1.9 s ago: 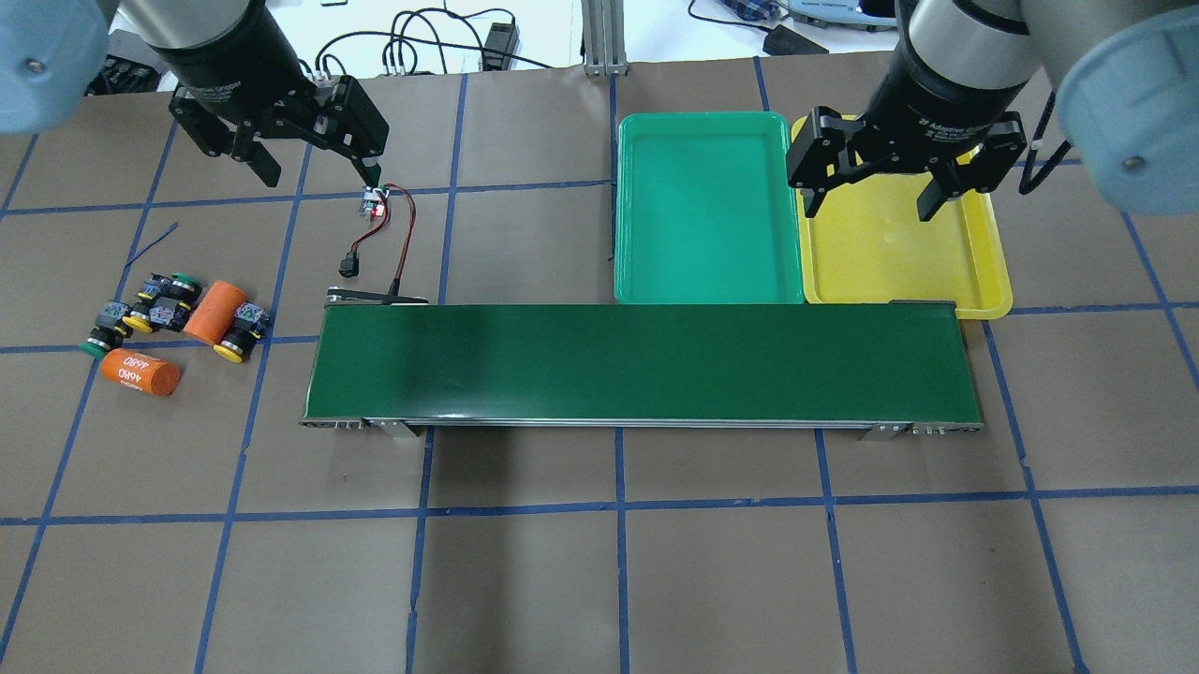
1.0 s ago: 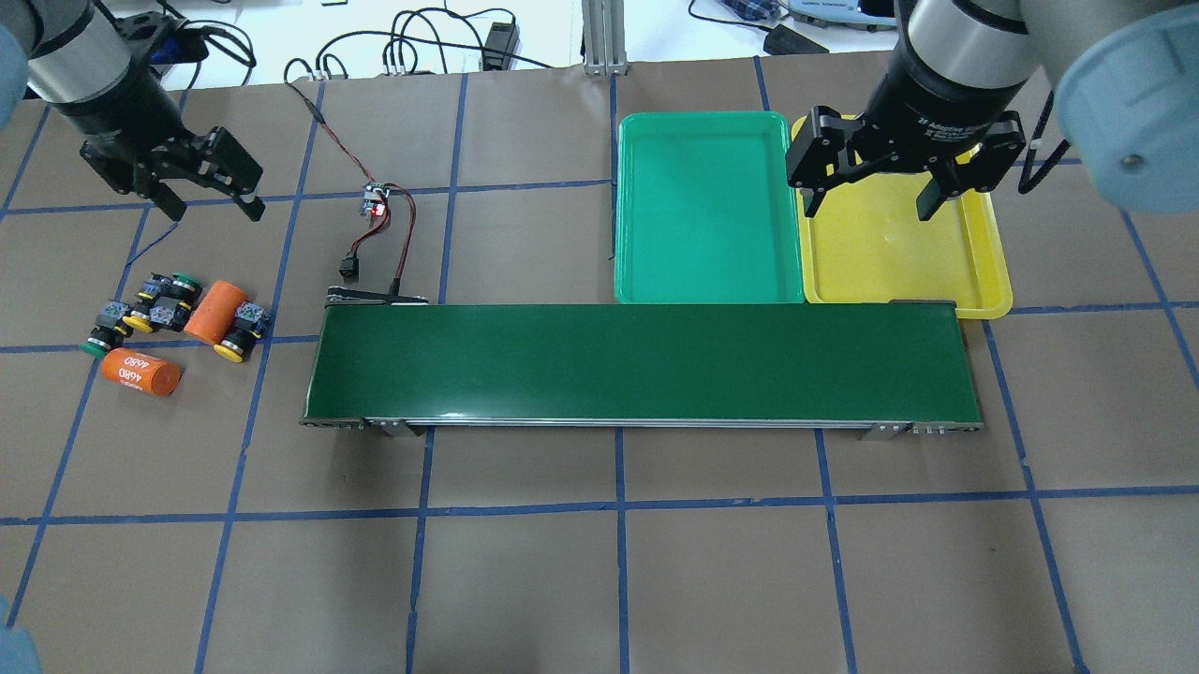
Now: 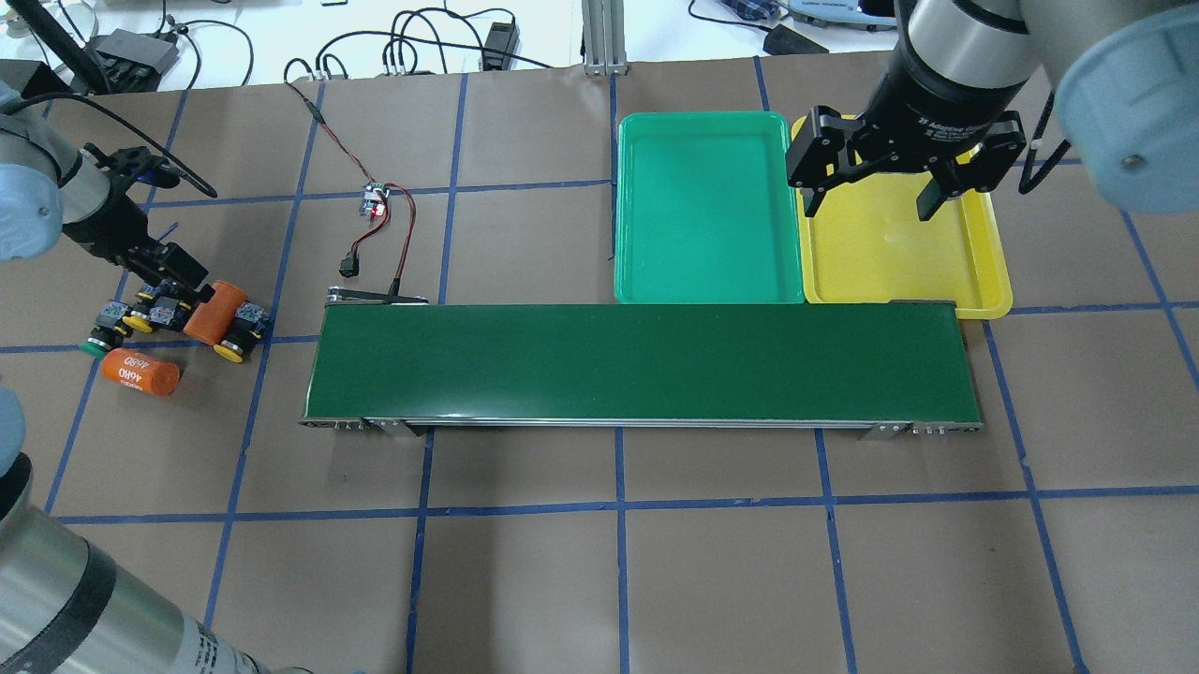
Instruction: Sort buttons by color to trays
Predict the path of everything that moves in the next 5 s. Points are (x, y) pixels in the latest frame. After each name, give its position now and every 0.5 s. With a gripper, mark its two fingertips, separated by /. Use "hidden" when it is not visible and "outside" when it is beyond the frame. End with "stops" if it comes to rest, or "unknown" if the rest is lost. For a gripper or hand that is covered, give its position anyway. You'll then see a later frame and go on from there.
plain orange cylinder: (215, 311) (215, 311) (215, 311) (215, 311) (213, 306) (212, 283) (288, 269) (364, 290) (374, 327) (385, 338) (397, 341)
robot's left gripper: (160, 282)/(207, 296) (180, 300)/(226, 313) (188, 306)/(232, 318) (203, 313)/(229, 321) (204, 313)/(228, 321) (187, 291)/(212, 300) (274, 254)/(297, 270) (366, 275)/(376, 304) (369, 317)/(375, 349) (379, 325)/(386, 357) (365, 288)/(380, 344)

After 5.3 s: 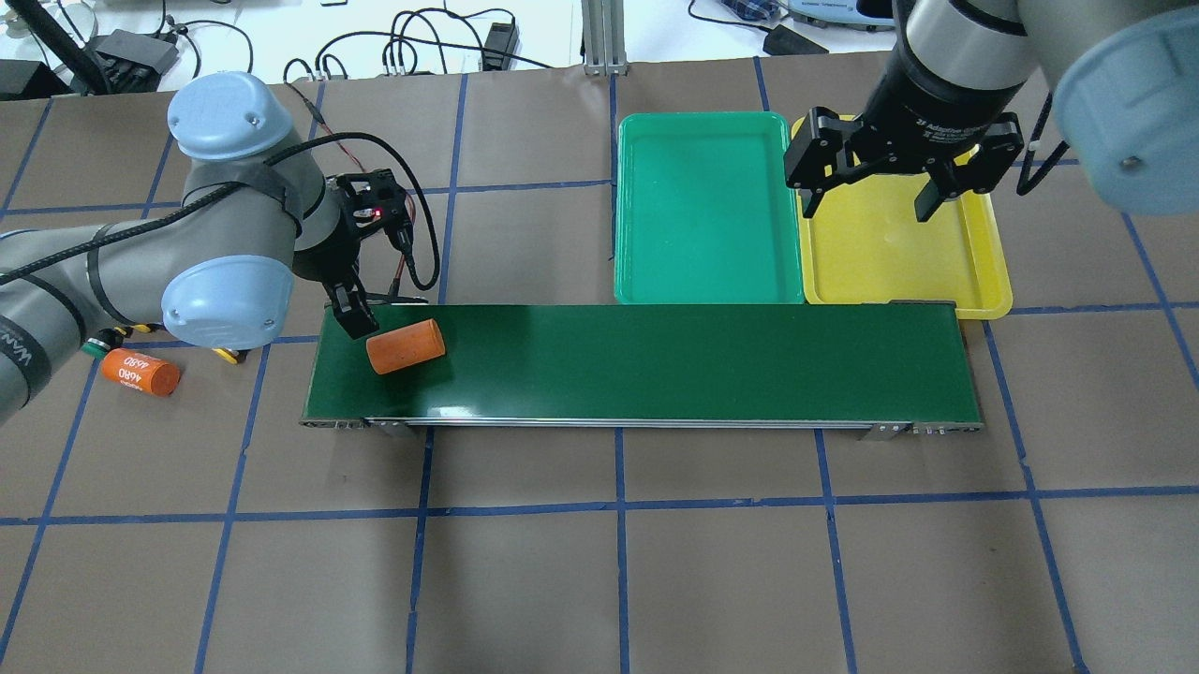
plain orange cylinder: (405, 346) (422, 360) (434, 357) (448, 355) (462, 355) (475, 354) (486, 354) (503, 354) (517, 354) (531, 354) (544, 354)
yellow push button: (242, 335) (242, 335) (242, 335) (242, 335) (242, 335) (242, 335) (242, 335) (240, 334) (243, 317) (332, 291) (356, 325)
robot's left gripper: (350, 274)/(370, 328) (253, 278)/(283, 322) (214, 295)/(245, 337) (201, 307)/(236, 345) (208, 315)/(242, 351) (215, 315)/(249, 350) (228, 314)/(266, 345) (239, 320)/(267, 341) (255, 303)/(272, 319) (344, 280)/(356, 303) (368, 316)/(379, 341)

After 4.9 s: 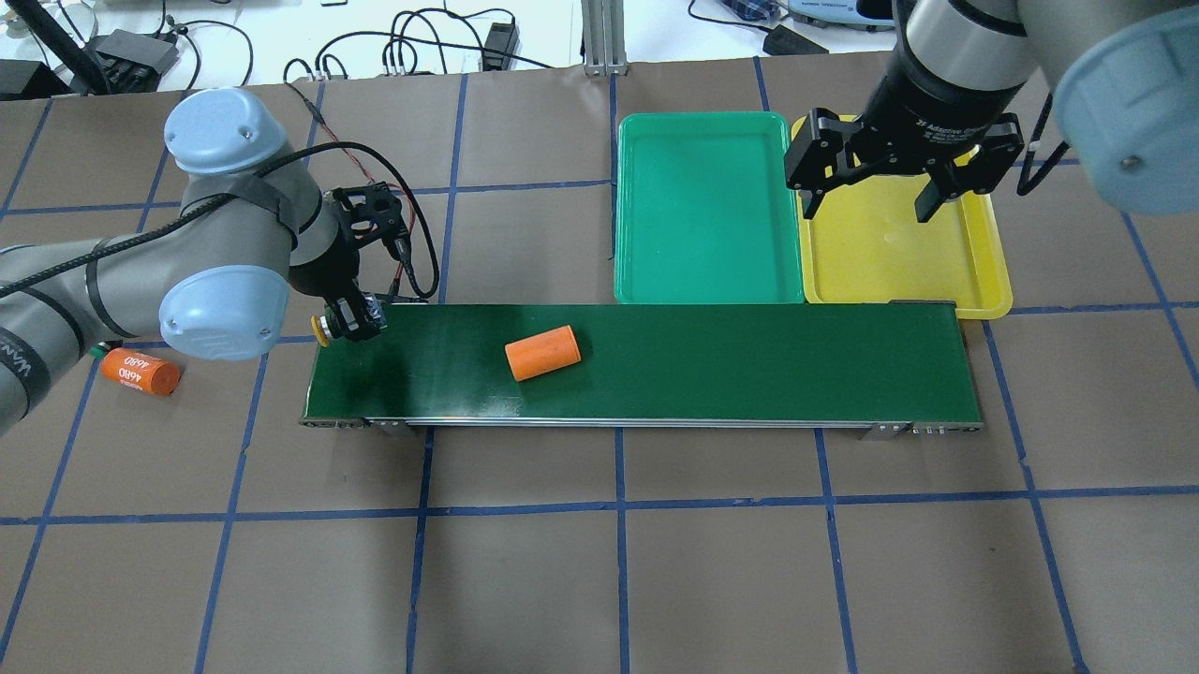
plain orange cylinder: (541, 354) (555, 354) (570, 354) (584, 354) (598, 354) (612, 354) (626, 354) (639, 354) (652, 354) (665, 354) (679, 354)
yellow push button: (348, 322) (386, 336) (403, 339) (417, 341) (432, 343) (445, 343) (459, 343) (471, 343) (484, 343) (497, 343) (510, 343)
green push button: (107, 331) hidden hidden hidden (107, 331) (107, 331) (107, 331) (107, 331) (106, 327) (105, 320) (154, 307)
robot's left gripper: (362, 307)/(373, 332) (401, 323)/(410, 349) (395, 308)/(414, 356) (291, 294)/(326, 344) (154, 321)/(201, 355) (77, 295)/(135, 317) (50, 328)/(106, 343) (55, 335)/(109, 350) (66, 339)/(117, 354) (90, 338)/(112, 345) (60, 305)/(81, 315)

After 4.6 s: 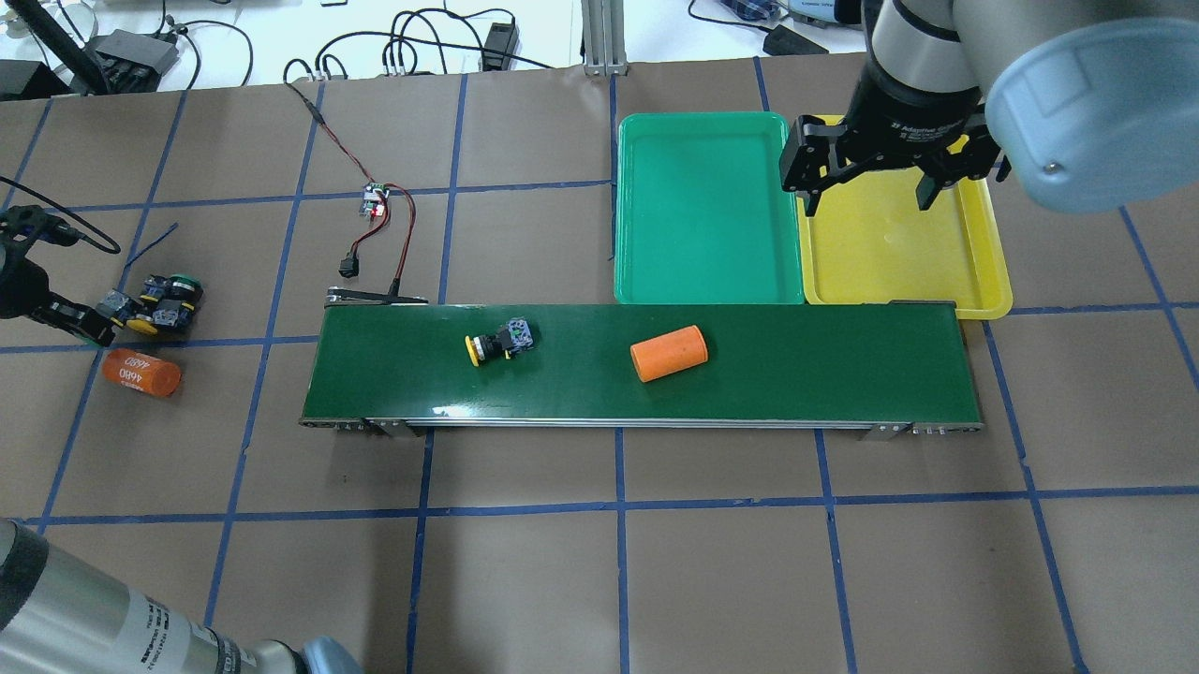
plain orange cylinder: (669, 354) (683, 354) (696, 354) (709, 354) (722, 354) (736, 354) (750, 354) (763, 353) (768, 352) (771, 349) (783, 350)
yellow push button: (500, 343) (513, 343) (526, 343) (539, 343) (552, 343) (565, 343) (579, 343) (593, 343) (607, 343) (620, 343) (634, 343)
green push button: (105, 318) (170, 304) (235, 289) (315, 309) (377, 343) (402, 358) (417, 363) (430, 363) (445, 363) (459, 365) (473, 365)
robot's left gripper: (87, 333)/(109, 340) (64, 293)/(85, 304) (184, 278)/(199, 295) (306, 302)/(317, 325) (354, 346)/(363, 371) (381, 353)/(392, 377) (357, 324)/(386, 374) (189, 286)/(245, 316) (88, 341)/(153, 351) (89, 356)/(157, 351) (85, 355)/(152, 338)
robot's right gripper: (814, 206)/(917, 201) (798, 231)/(893, 203) (811, 257)/(872, 196) (821, 271)/(852, 196) (841, 282)/(839, 204) (861, 317)/(844, 243) (863, 347)/(846, 275) (850, 380)/(830, 315) (825, 394)/(804, 329) (821, 369)/(801, 302) (814, 370)/(787, 305)

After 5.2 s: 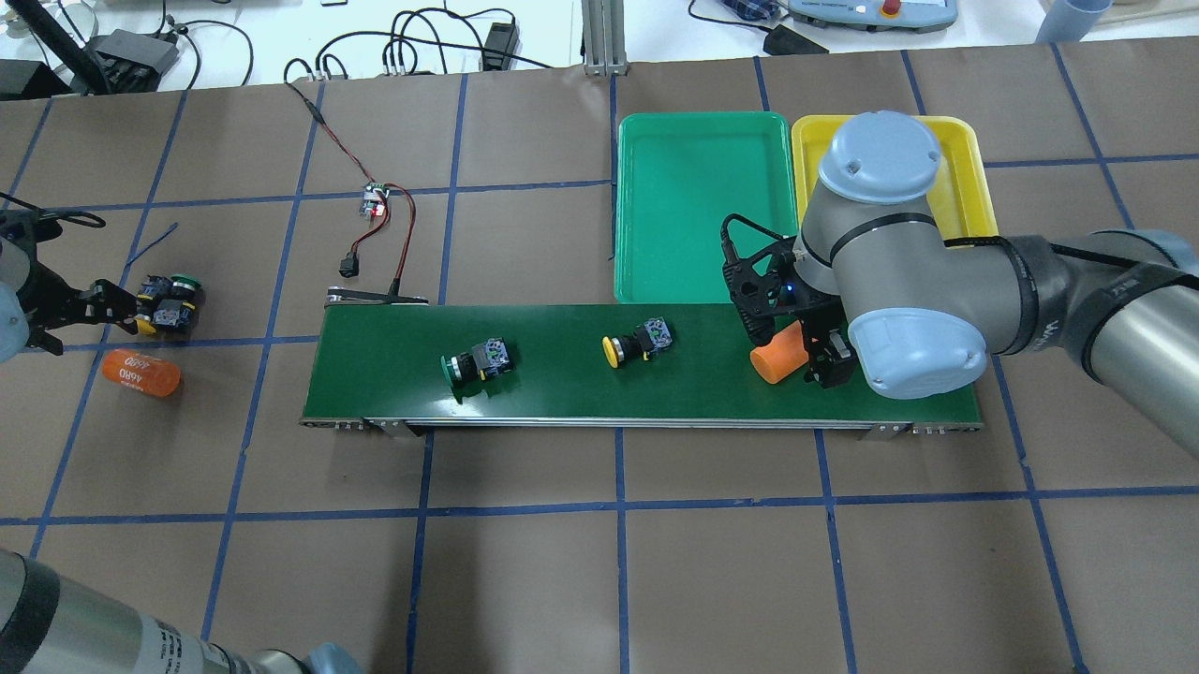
plain orange cylinder: (787, 350) (803, 351) (822, 351) (844, 350) (860, 350) (867, 351) (875, 352) hidden hidden hidden hidden
orange cylinder with white print: (141, 373) (141, 373) (141, 373) (139, 375) (139, 376) (162, 355) (185, 335) (286, 338) (370, 345) (394, 347) (414, 348)
yellow push button: (639, 343) (653, 343) (666, 343) (679, 343) (689, 343) (705, 343) (722, 343) (735, 343) (749, 343) (758, 346) (768, 321)
green push button: (478, 365) (490, 365) (504, 364) (518, 363) (528, 363) (544, 363) (560, 363) (574, 363) (586, 363) (601, 363) (616, 363)
robot's left gripper: (65, 348)/(134, 329) (41, 335)/(110, 308) (75, 374)/(137, 336) (89, 393)/(147, 352) (123, 396)/(153, 373) (113, 376)/(143, 352) (169, 344)/(198, 317) (269, 352)/(294, 322) (357, 363)/(376, 331) (379, 369)/(398, 325) (315, 342)/(358, 286)
robot's right gripper: (811, 373)/(783, 310) (803, 382)/(782, 319) (799, 396)/(787, 331) (794, 399)/(782, 335) (793, 397)/(781, 331) (791, 393)/(780, 327) (790, 391)/(779, 326) (786, 380)/(775, 316) (784, 375)/(774, 312) (783, 374)/(774, 319) (781, 358)/(776, 329)

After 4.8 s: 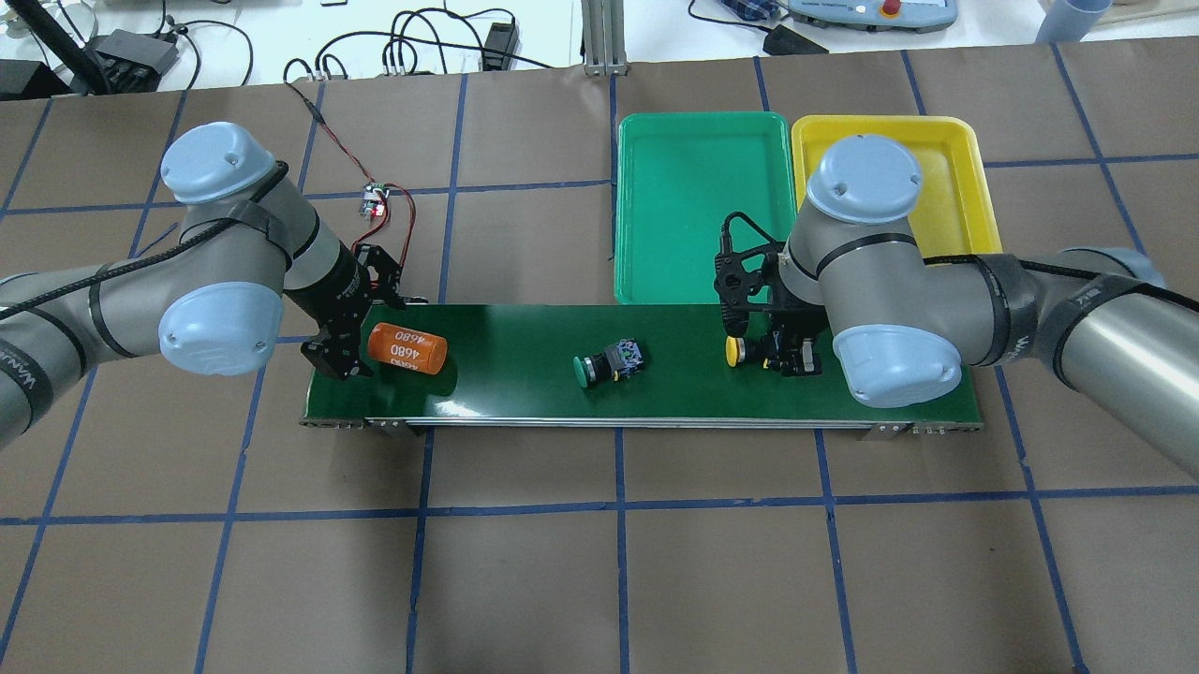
plain orange cylinder: hidden hidden (944, 333) (963, 334) (996, 346) (1034, 337) (1040, 335) (1040, 335) hidden hidden hidden
orange cylinder with white print: (407, 348) (421, 348) (436, 348) (450, 348) (463, 348) (476, 348) (488, 348) (501, 348) (514, 348) (527, 348) (540, 348)
yellow push button: (762, 348) (773, 292) (787, 240) (824, 231) (839, 251) (839, 251) hidden hidden hidden (839, 251) hidden
green push button: (609, 363) (624, 363) (638, 363) (652, 363) (666, 363) (680, 363) (693, 363) (705, 363) (718, 363) (731, 363) (745, 364)
yellow push button: hidden hidden (148, 305) (148, 305) (148, 304) (138, 305) (144, 304) (153, 302) (147, 297) (140, 291) (199, 295)
robot's left gripper: (368, 370)/(397, 309) (242, 319)/(299, 271) (102, 315)/(172, 291) (84, 311)/(149, 309) (104, 291)/(165, 297) (98, 279)/(157, 285) (116, 282)/(171, 284) (127, 284)/(181, 285) (140, 300)/(181, 296) (145, 296)/(165, 291) (179, 281)/(200, 270)
robot's right gripper: (781, 367)/(775, 329) (781, 330)/(776, 301) (802, 253)/(799, 226) (844, 240)/(840, 215) (863, 260)/(856, 224) (846, 274)/(829, 214) (821, 351)/(797, 284) (816, 363)/(794, 295) (810, 390)/(803, 321) stops

